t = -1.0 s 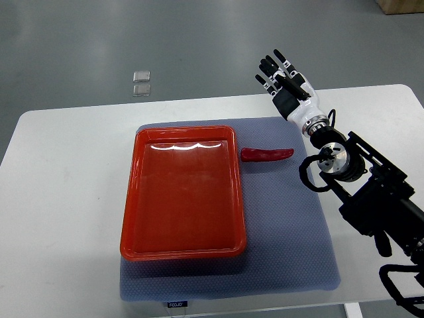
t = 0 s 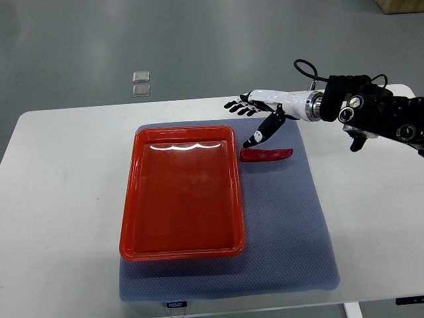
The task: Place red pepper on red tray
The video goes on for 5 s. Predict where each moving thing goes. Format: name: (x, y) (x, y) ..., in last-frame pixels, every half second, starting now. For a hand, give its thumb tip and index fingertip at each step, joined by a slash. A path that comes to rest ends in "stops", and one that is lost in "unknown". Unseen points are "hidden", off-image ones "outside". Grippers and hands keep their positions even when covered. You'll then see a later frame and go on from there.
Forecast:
red pepper: (266, 155) (266, 155) (266, 155) (266, 156) (273, 123) (203, 135) (182, 159) (183, 169) (187, 176) (194, 173) (194, 173)
black and white robot hand: (244, 145)/(225, 106) (254, 158)/(236, 121) (263, 172)/(247, 136) (260, 165)/(252, 148) (266, 132)/(257, 117) (201, 143)/(190, 128) (181, 167)/(170, 151) (179, 174)/(166, 151) (178, 177)/(162, 145) (180, 120)/(179, 82) (247, 64)/(260, 50)

